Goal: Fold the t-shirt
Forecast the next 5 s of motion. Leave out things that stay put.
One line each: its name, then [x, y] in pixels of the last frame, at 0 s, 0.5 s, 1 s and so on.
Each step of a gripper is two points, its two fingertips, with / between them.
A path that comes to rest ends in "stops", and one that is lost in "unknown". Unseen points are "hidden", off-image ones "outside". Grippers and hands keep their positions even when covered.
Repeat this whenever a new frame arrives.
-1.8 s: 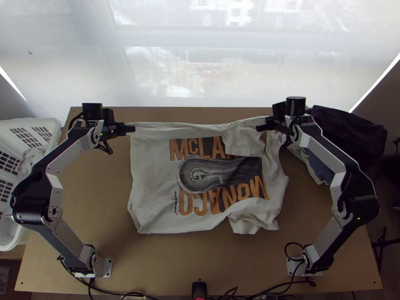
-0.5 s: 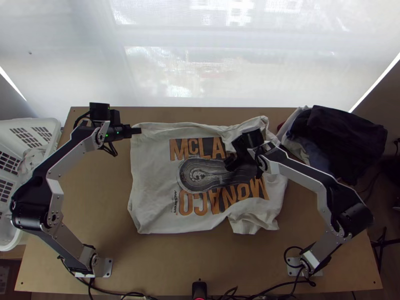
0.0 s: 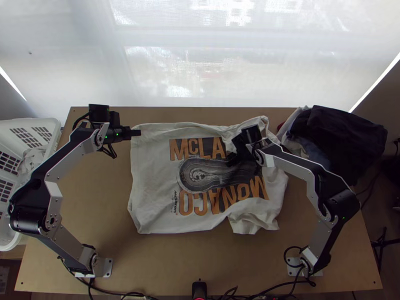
white printed t-shirt: [208, 176] [205, 173] [203, 171] [200, 166] [198, 158] [198, 154] [198, 155] [198, 157] [198, 162] [199, 166] [200, 168]
robot's left gripper: [132, 133]/[132, 133] [130, 132]/[130, 132] [125, 124]/[125, 124] [110, 111]/[110, 111] [115, 101]/[115, 101] [116, 97]/[116, 97] [117, 100]/[117, 100] [115, 105]/[115, 105] [117, 118]/[117, 118] [119, 128]/[119, 128] [119, 140]/[119, 140]
robot's right gripper: [228, 156]/[238, 148] [235, 143]/[235, 143] [246, 120]/[246, 120] [244, 101]/[244, 100] [245, 90]/[245, 89] [243, 79]/[243, 79] [243, 85]/[244, 85] [249, 98]/[249, 98] [252, 111]/[252, 111] [252, 126]/[252, 126] [252, 139]/[252, 139]

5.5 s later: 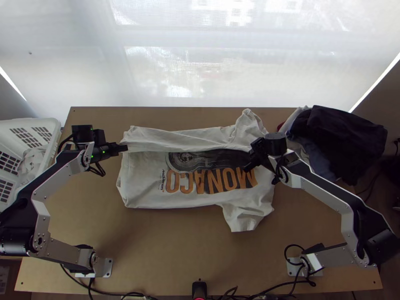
robot's left gripper: [120, 147]/[120, 147] [121, 153]/[121, 153] [116, 158]/[126, 156] [114, 177]/[129, 176] [121, 195]/[136, 195] [131, 191]/[146, 191] [135, 185]/[151, 186] [126, 198]/[138, 200] [120, 189]/[133, 191] [123, 184]/[136, 186] [126, 205]/[138, 209]
robot's right gripper: [251, 149]/[251, 148] [250, 156]/[251, 156] [243, 165]/[259, 154] [249, 159]/[268, 147] [256, 157]/[277, 145] [260, 162]/[281, 150] [263, 166]/[284, 155] [263, 167]/[285, 156] [264, 169]/[285, 157] [266, 169]/[288, 157] [268, 167]/[290, 156]

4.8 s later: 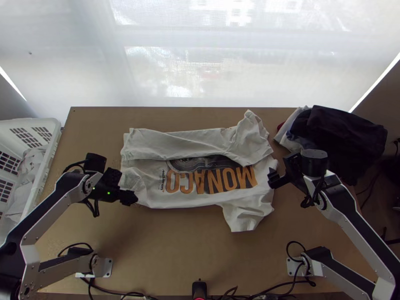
robot's left gripper: [125, 197]/[138, 200] [125, 193]/[138, 196] [122, 168]/[135, 167] [120, 173]/[133, 172] [124, 177]/[137, 173] [129, 177]/[141, 173] [133, 179]/[142, 175] [137, 176]/[139, 175] [133, 175]/[133, 175] [114, 186]/[114, 186] [107, 190]/[107, 190]
robot's right gripper: [268, 168]/[290, 157] [269, 168]/[291, 157] [270, 168]/[292, 157] [273, 169]/[295, 158] [274, 169]/[296, 158] [276, 169]/[299, 159] [277, 169]/[301, 160] [278, 170]/[301, 160] [278, 171]/[301, 161] [272, 179]/[294, 166] [256, 210]/[272, 191]

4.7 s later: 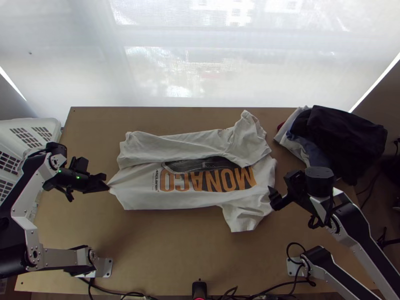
white printed t-shirt: [198, 171] [198, 171] [198, 171] [198, 171] [197, 169] [197, 167] [197, 164] [196, 161] [195, 157] [195, 154] [195, 152]
robot's left gripper: [108, 190]/[108, 190] [109, 189]/[109, 189] [113, 187]/[113, 187] [113, 187]/[113, 187] [112, 187]/[112, 187] [111, 183]/[111, 183] [112, 174]/[112, 174] [109, 166]/[109, 166] [109, 157]/[109, 157] [111, 146]/[111, 146] [113, 137]/[113, 137]
robot's right gripper: [266, 187]/[287, 172] [251, 224]/[264, 203] [245, 243]/[250, 219] [240, 231]/[244, 215] [241, 211]/[241, 211] [246, 193]/[246, 193] [250, 178]/[250, 177] [248, 159]/[248, 159] [252, 140]/[252, 140] [252, 129]/[253, 129] [252, 117]/[252, 117]

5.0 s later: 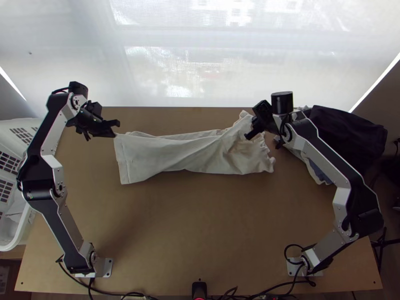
white printed t-shirt: [195, 152] [196, 150] [197, 149] [198, 149] [198, 149] [198, 149] [198, 149] [198, 149] [198, 150] [189, 151] [181, 149]
robot's left gripper: [113, 137]/[113, 137] [118, 129]/[118, 129] [124, 130]/[124, 130] [125, 131]/[128, 131] [111, 138]/[128, 135] [115, 151]/[132, 148] [119, 150]/[136, 148] [129, 155]/[143, 153] [139, 159]/[140, 159] [124, 157]/[126, 157] [117, 153]/[118, 152]
robot's right gripper: [252, 117]/[252, 117] [253, 114]/[253, 114] [256, 117]/[256, 117] [252, 124]/[259, 118] [243, 117]/[261, 105] [220, 146]/[235, 130] [217, 155]/[231, 139] [219, 157]/[233, 142] [219, 157]/[232, 143] [212, 157]/[225, 142] [200, 151]/[213, 134]

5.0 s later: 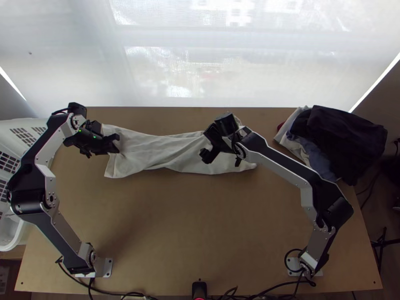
white printed t-shirt: [181, 149] [181, 146] [184, 143] [191, 141] [201, 141] [208, 143] [216, 144] stops
robot's left gripper: [117, 153]/[118, 152] [119, 142]/[121, 142] [130, 131]/[131, 130] [147, 123]/[148, 123] [175, 122]/[175, 122] [201, 124]/[202, 124] [220, 133]/[221, 133] [227, 138]/[228, 138] [208, 125]/[221, 122] [175, 135]/[188, 131] [180, 143]/[193, 141]
robot's right gripper: [200, 151]/[213, 134] [195, 158]/[207, 142] [198, 161]/[210, 146] [206, 146]/[221, 131] [233, 139]/[251, 125] [241, 143]/[260, 130] [243, 143]/[262, 130] [244, 146]/[263, 132] [238, 144]/[256, 130] [201, 134]/[216, 118] [223, 150]/[239, 137]

